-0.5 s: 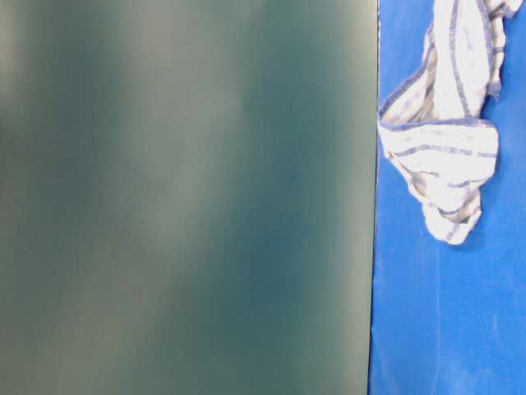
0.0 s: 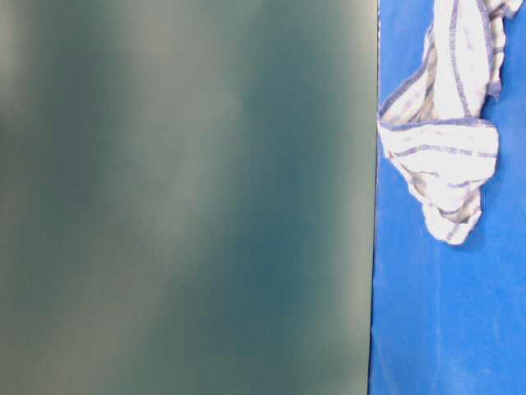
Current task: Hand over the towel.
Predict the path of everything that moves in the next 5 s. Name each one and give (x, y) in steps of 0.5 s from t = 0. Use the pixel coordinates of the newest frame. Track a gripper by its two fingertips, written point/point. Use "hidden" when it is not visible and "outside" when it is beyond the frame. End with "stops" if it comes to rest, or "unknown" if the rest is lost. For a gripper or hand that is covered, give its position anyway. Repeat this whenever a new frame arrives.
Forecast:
white towel with blue stripes: (451, 114) (451, 114) (451, 114) (452, 114) (432, 127) (335, 164) (276, 273) (304, 259) (312, 275) (316, 308) (304, 264)
left gripper: outside outside (446, 170)/(426, 169) (456, 169)/(448, 170) (387, 181)/(382, 180) (147, 224)/(141, 224) (66, 298)/(57, 295) (70, 298)/(61, 295) (72, 296)/(62, 293) (71, 299)/(61, 295) (76, 286)/(80, 296)
right gripper: outside outside outside outside outside outside outside (166, 41)/(161, 30) (203, 285)/(209, 260) (232, 317)/(228, 306) (213, 265)/(210, 255)

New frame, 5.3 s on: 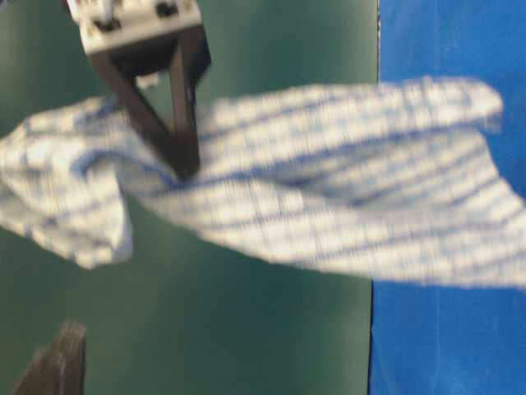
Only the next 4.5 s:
white towel with blue stripes: (284, 177) (345, 173) (405, 169) (438, 181) (464, 197) (491, 212) (495, 214) stops
left gripper: (77, 324)/(66, 331) (83, 351)/(74, 355) (89, 378)/(82, 379) (96, 381)/(88, 382) (102, 380)/(94, 381) (108, 379)/(99, 380) (109, 380)/(101, 380) (110, 381)/(102, 381) outside outside
right gripper: (188, 178)/(186, 170) (281, 175)/(276, 168) (373, 172)/(366, 167) (356, 162)/(350, 155) (318, 151)/(313, 142) (279, 140)/(277, 128) (198, 86)/(190, 77) (148, 52)/(136, 44) outside outside

